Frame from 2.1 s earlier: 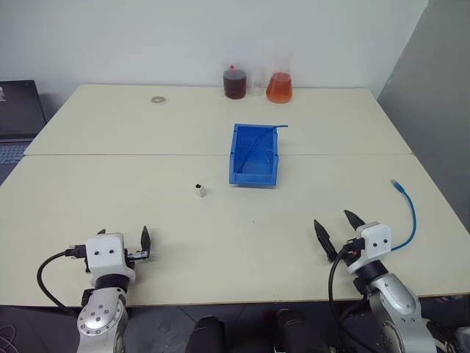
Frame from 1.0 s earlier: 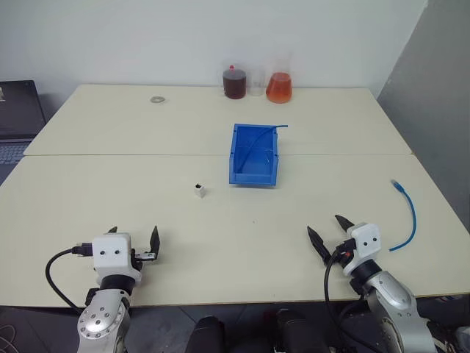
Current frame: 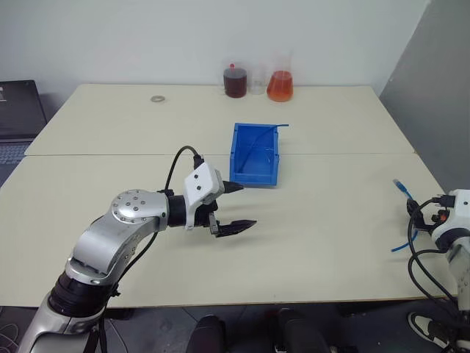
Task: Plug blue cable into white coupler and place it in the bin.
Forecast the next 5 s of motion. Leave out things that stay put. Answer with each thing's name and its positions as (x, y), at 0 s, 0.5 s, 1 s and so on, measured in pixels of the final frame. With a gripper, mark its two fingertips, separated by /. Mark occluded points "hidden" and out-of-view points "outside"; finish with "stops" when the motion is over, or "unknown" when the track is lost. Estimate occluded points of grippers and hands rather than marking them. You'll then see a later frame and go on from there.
blue network cable: (413, 215) (411, 213) (387, 213) (309, 228) (268, 243) (263, 243) (263, 242) (263, 242) (264, 239) (278, 220) (301, 199)
left gripper: (244, 187)/(257, 221) (246, 189)/(258, 223) (232, 201)/(245, 234) (179, 240)/(193, 269) (172, 236)/(188, 263) (188, 234)/(201, 264) (199, 233)/(210, 261) (213, 236)/(220, 255) (218, 242)/(220, 248) (229, 229)/(232, 235) (243, 213)/(246, 220)
right gripper: (408, 199)/(439, 197) (402, 212)/(403, 208) (380, 207)/(381, 204) (294, 224)/(296, 221) (255, 242)/(256, 234) (260, 245)/(260, 216) (265, 256)/(264, 222) (265, 257)/(263, 222) (264, 253)/(264, 218) (262, 255)/(265, 220) (255, 257)/(260, 224)

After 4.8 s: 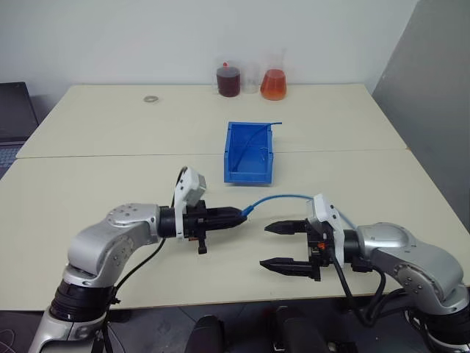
blue network cable: (299, 199) (305, 197) (311, 196) (309, 195) (307, 195) (309, 193) (318, 193) (320, 192) stops
left gripper: (243, 212)/(247, 218) (243, 216)/(246, 222) (242, 220)/(245, 227) (243, 221)/(245, 229) (242, 221)/(246, 234) (226, 212)/(236, 240) (165, 205)/(191, 223) (165, 192)/(193, 207) (183, 184)/(211, 197) (190, 184)/(214, 194) (196, 187)/(210, 194)
right gripper: (259, 263)/(264, 229) (250, 248)/(254, 217) (240, 233)/(245, 205) (243, 228)/(243, 218) (244, 226)/(244, 218) (246, 222)/(246, 215) (255, 220)/(255, 213) (256, 217)/(256, 211) stops

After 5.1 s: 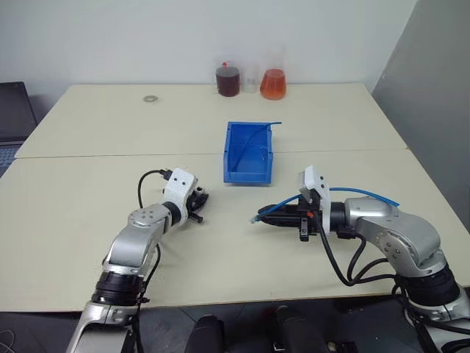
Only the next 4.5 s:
blue network cable: (323, 192) (327, 195) (300, 197) (280, 199) (273, 198) (265, 198) (261, 199) (257, 201) (276, 190) (312, 129)
small white coupler: (199, 192) (219, 231) (227, 242) (226, 243) (226, 243) (225, 244) (224, 247) (223, 249) (229, 236) (248, 159)
left gripper: (198, 188)/(209, 194) (221, 226)/(228, 239) (226, 235)/(234, 250) (226, 236)/(234, 252) (226, 236)/(233, 252) (225, 238)/(233, 253) (224, 240)/(232, 255) (223, 242)/(230, 257) (210, 237)/(217, 259) (195, 183)/(215, 206)
right gripper: (258, 218)/(258, 210) (261, 224)/(261, 217) (244, 233)/(244, 225) (230, 238)/(231, 230) (227, 238)/(228, 231) (223, 239)/(225, 233) (222, 242)/(223, 235) (220, 244)/(221, 237) (228, 229)/(229, 222) (255, 152)/(254, 147)

